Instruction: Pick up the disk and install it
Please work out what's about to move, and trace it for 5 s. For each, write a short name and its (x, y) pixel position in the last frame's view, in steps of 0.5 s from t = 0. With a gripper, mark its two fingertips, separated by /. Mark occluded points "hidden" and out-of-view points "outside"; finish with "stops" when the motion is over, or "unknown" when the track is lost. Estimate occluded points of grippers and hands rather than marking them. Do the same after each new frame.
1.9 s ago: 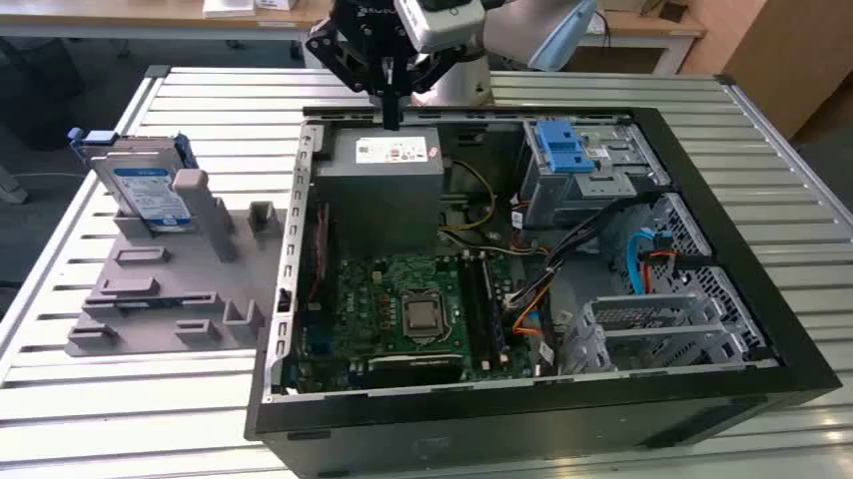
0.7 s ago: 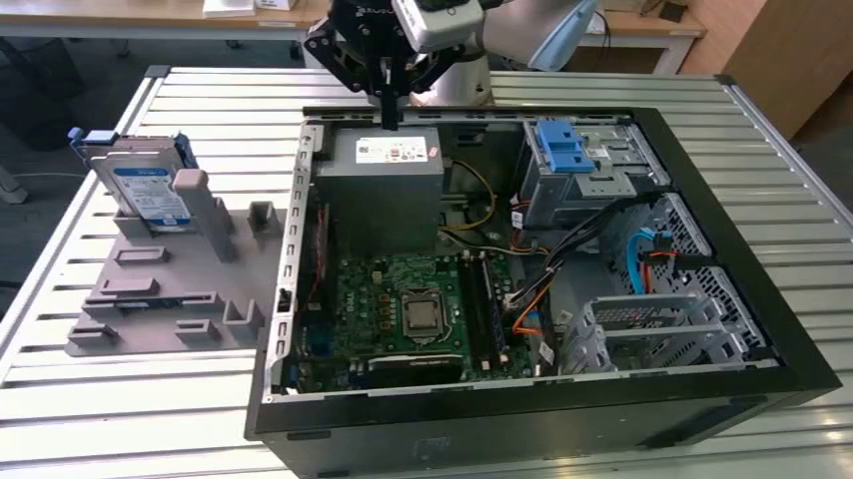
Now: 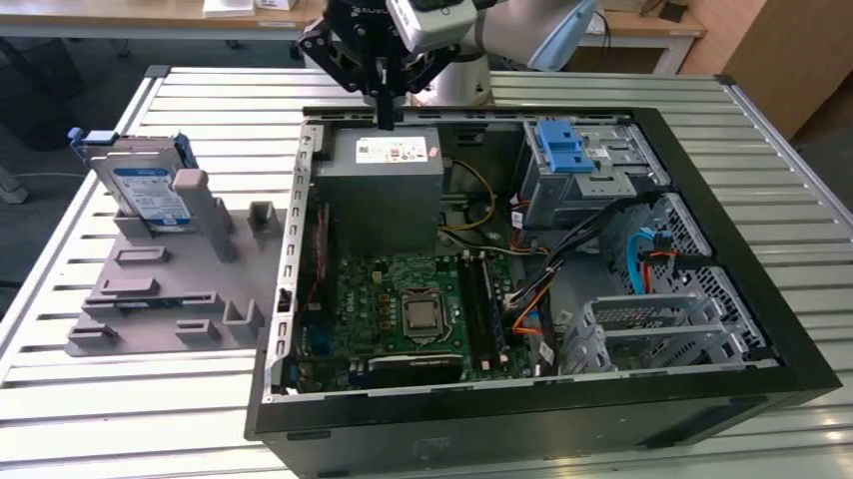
gripper: (390, 127)/(389, 127) (390, 127)/(389, 127) (387, 127)/(387, 127) (382, 127)/(382, 127) (377, 127)/(376, 127) (374, 127)/(373, 127) (371, 127)/(370, 127) stops

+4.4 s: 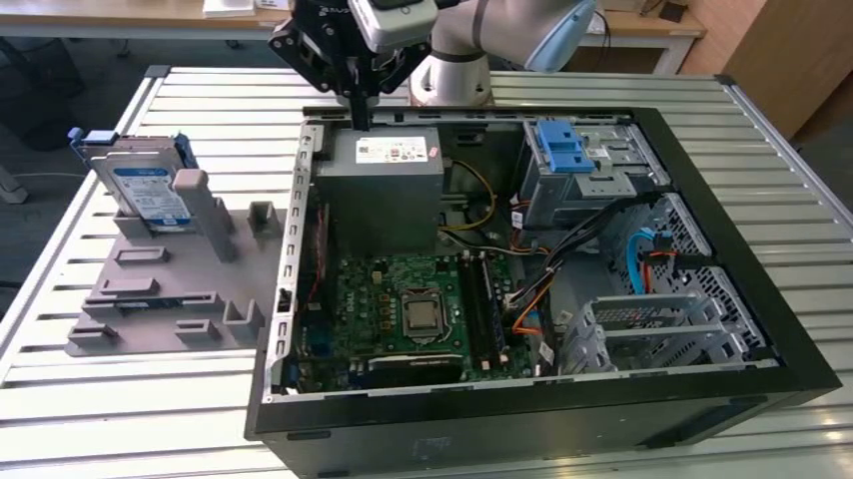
gripper: (366, 127)/(365, 127) (365, 128)/(365, 128) (361, 129)/(361, 129) (355, 129)/(354, 129) (351, 129)/(350, 129) (345, 129)/(344, 129) (341, 129)/(340, 129) (337, 130)/(337, 130) (334, 130)/(333, 130) stops

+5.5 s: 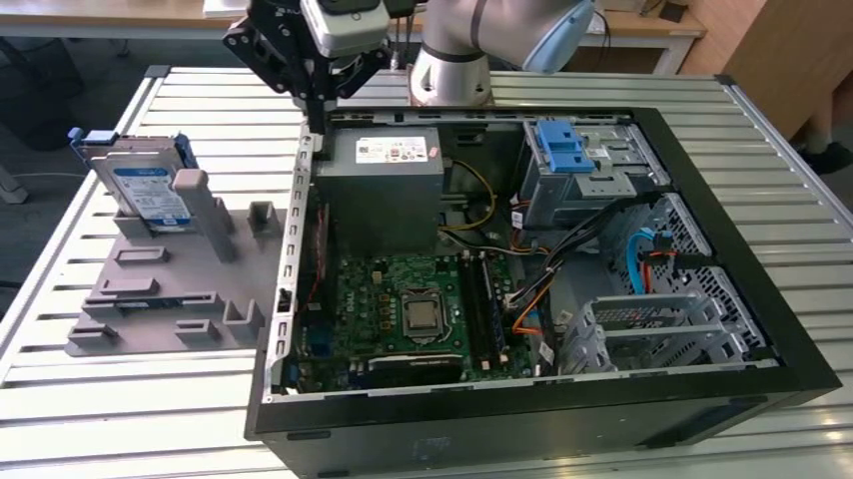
gripper: (324, 131)/(323, 131) (319, 131)/(319, 131) (315, 131)/(314, 131) (308, 132)/(308, 131) (298, 132)/(297, 132) (286, 132)/(285, 131) (283, 130)/(282, 130) (279, 130)/(279, 130) (277, 131)/(276, 130) (276, 130)/(275, 130) (269, 130)/(269, 130)

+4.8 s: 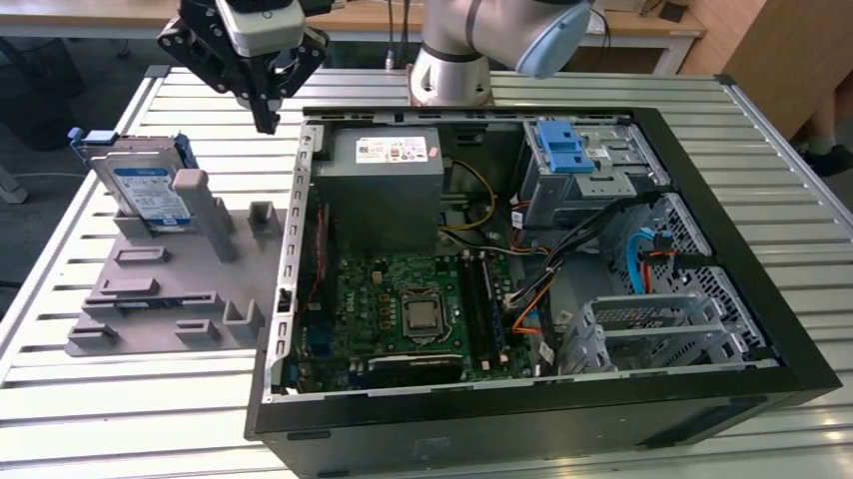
gripper: (272, 130)/(272, 130) (265, 130)/(264, 130) (257, 129)/(256, 129) (249, 126)/(249, 126) (243, 123)/(242, 123) (238, 121)/(237, 121) (234, 120)/(234, 120) (233, 120)/(232, 120) (232, 120)/(231, 120) (229, 120)/(228, 120) (224, 119)/(224, 119)

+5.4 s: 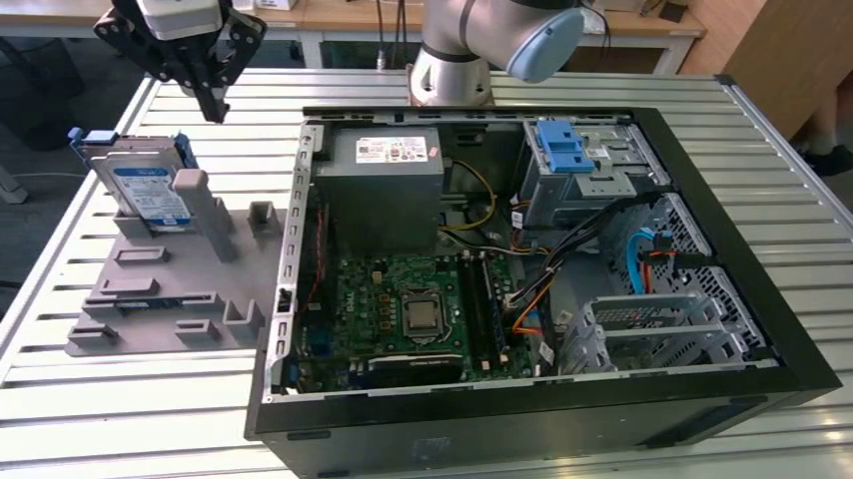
gripper: (221, 119)/(221, 119) (217, 118)/(216, 118) (212, 117)/(211, 117) (207, 115)/(206, 115) (201, 115)/(200, 115) (198, 115)/(197, 115) (194, 114)/(193, 114) (188, 114)/(188, 114) (182, 113)/(182, 113) (176, 113)/(176, 113) (171, 113)/(171, 113)

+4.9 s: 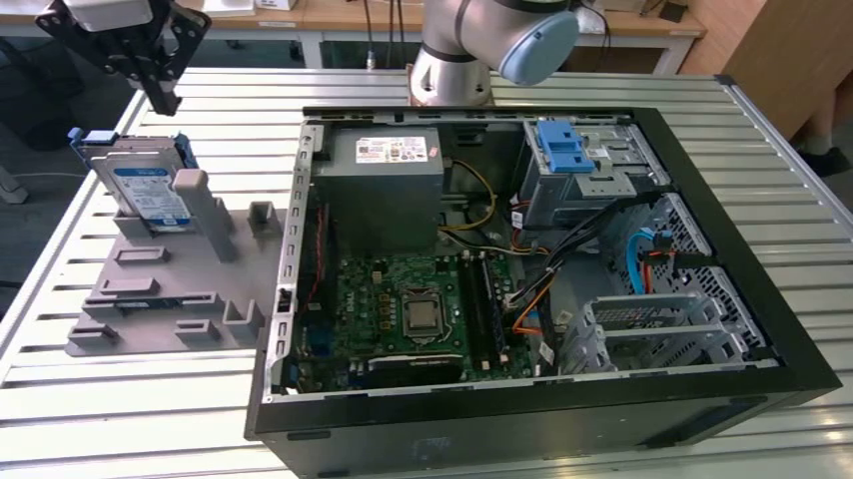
gripper: (172, 113)/(172, 113) (167, 112)/(167, 112) (162, 112)/(161, 112) (156, 111)/(156, 111) (150, 111)/(149, 111) (143, 110)/(142, 110) (136, 110)/(136, 110) (130, 110)/(129, 110) (123, 109)/(123, 109) (117, 109)/(116, 109) (109, 109)/(109, 109)

